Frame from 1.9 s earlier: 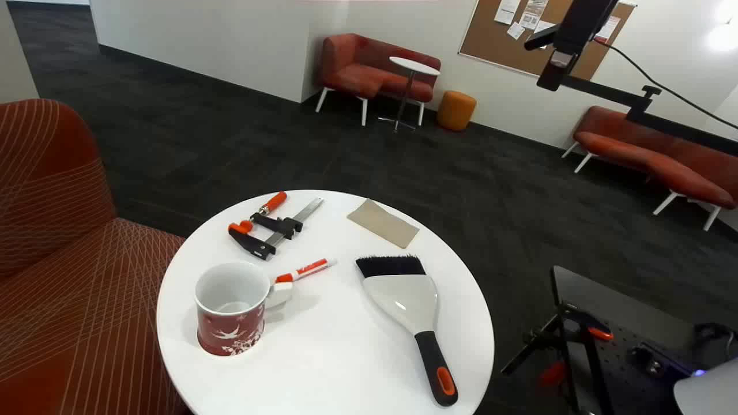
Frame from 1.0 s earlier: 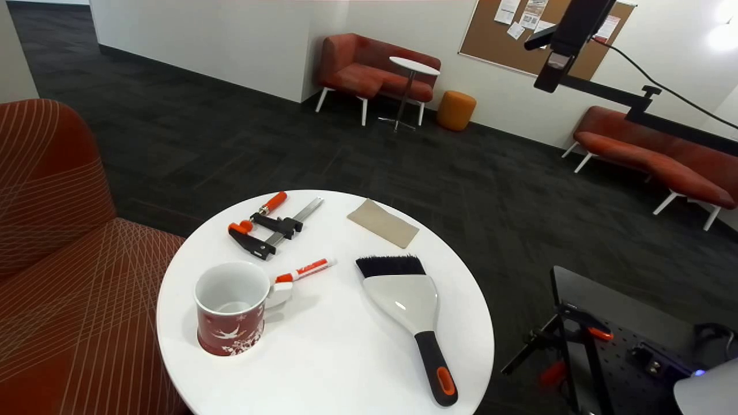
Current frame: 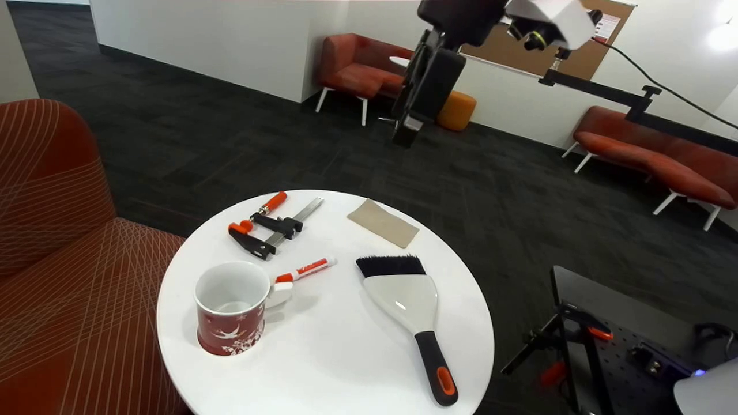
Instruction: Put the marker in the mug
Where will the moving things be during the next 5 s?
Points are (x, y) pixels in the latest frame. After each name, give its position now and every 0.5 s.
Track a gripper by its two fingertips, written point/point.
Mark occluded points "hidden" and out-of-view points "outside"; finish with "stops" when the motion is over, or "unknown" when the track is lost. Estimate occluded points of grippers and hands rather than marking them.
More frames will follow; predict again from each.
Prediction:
gripper: (395, 116)/(397, 144) (377, 123)/(380, 150) (367, 144)/(376, 175) (335, 172)/(348, 203) (306, 209)/(317, 242) (300, 229)/(311, 262) (301, 231)/(314, 264) (305, 247)/(321, 280) (296, 255)/(315, 287) (289, 268)/(303, 290) (290, 271)/(294, 278)

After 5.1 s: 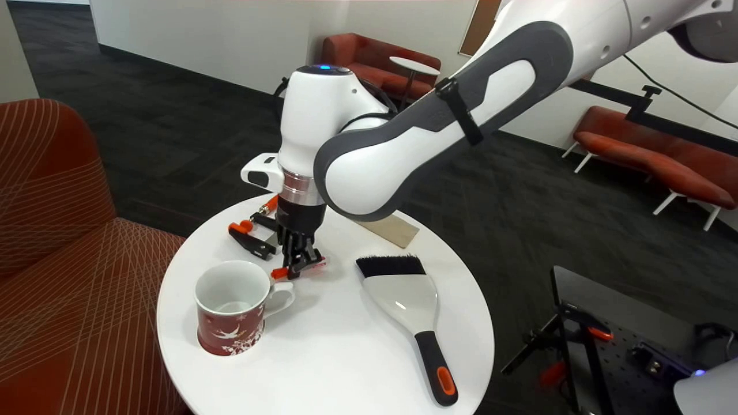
red and white marker: (299, 269) (298, 239) (299, 227) (291, 223) (276, 224) (255, 238) (240, 254) (231, 272) (222, 289) (226, 301) (228, 303)
gripper: (288, 269)/(292, 276) (284, 239)/(288, 247) (283, 226)/(287, 234) (279, 224)/(284, 232) (264, 217)/(271, 226) (244, 236)/(252, 246) (212, 242)/(220, 253) (200, 256)/(208, 266) (203, 272)/(212, 282) (191, 267)/(221, 301) (180, 225)/(223, 276)

